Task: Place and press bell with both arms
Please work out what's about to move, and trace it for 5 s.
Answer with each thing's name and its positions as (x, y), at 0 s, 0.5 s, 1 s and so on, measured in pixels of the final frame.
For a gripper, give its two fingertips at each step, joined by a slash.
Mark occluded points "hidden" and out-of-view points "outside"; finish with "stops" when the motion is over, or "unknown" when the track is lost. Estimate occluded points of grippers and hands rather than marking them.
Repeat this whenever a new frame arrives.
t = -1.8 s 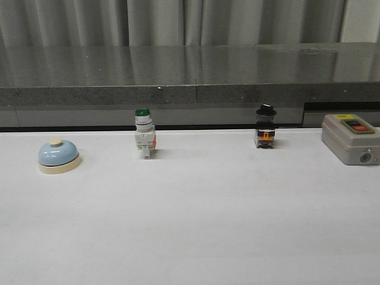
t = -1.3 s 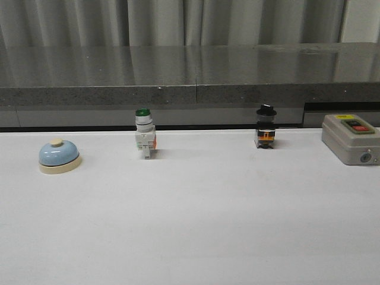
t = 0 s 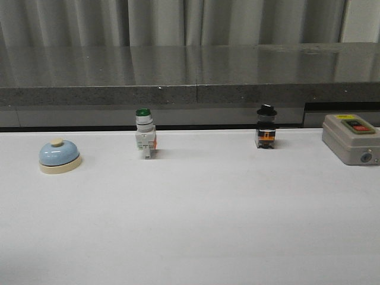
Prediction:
blue bell with cream base: (59, 157) (59, 157) (59, 157) (59, 157) (59, 157) (68, 142) (80, 123) (105, 116) (188, 160) (200, 194) (200, 196)
robot's left gripper: outside outside/(20, 55) (31, 108)/(74, 108) (44, 144)/(83, 144) (47, 162)/(86, 162) (52, 163)/(80, 163) (35, 125)/(66, 125) (102, 111)/(131, 115) (182, 160)/(212, 171) (191, 195)/(221, 209) (191, 195)/(221, 209)

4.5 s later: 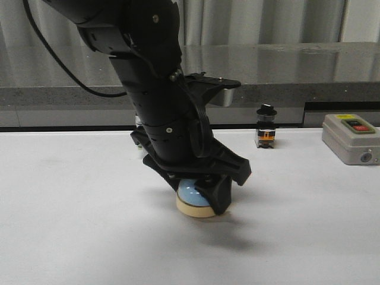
robot's left gripper: (191, 195)/(221, 209) (191, 195)/(221, 209) (187, 198)/(225, 217) (183, 174)/(225, 191) (135, 115)/(178, 124) outside/(44, 88) outside outside outside outside outside

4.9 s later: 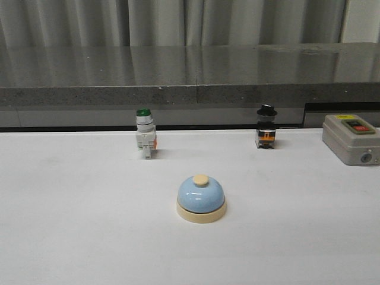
robot's right gripper: outside outside outside outside outside outside outside outside (350, 121)/(350, 121) (232, 144)/(232, 144) (201, 159)/(201, 159)

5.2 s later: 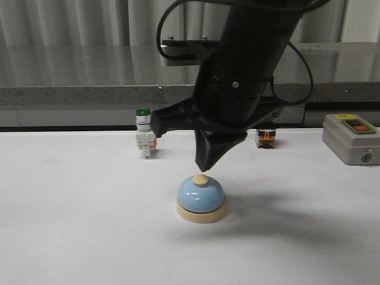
robot's right gripper: (201, 165)/(201, 165) (198, 173)/(198, 173) (266, 79)/(266, 79) outside outside outside outside outside outside outside outside

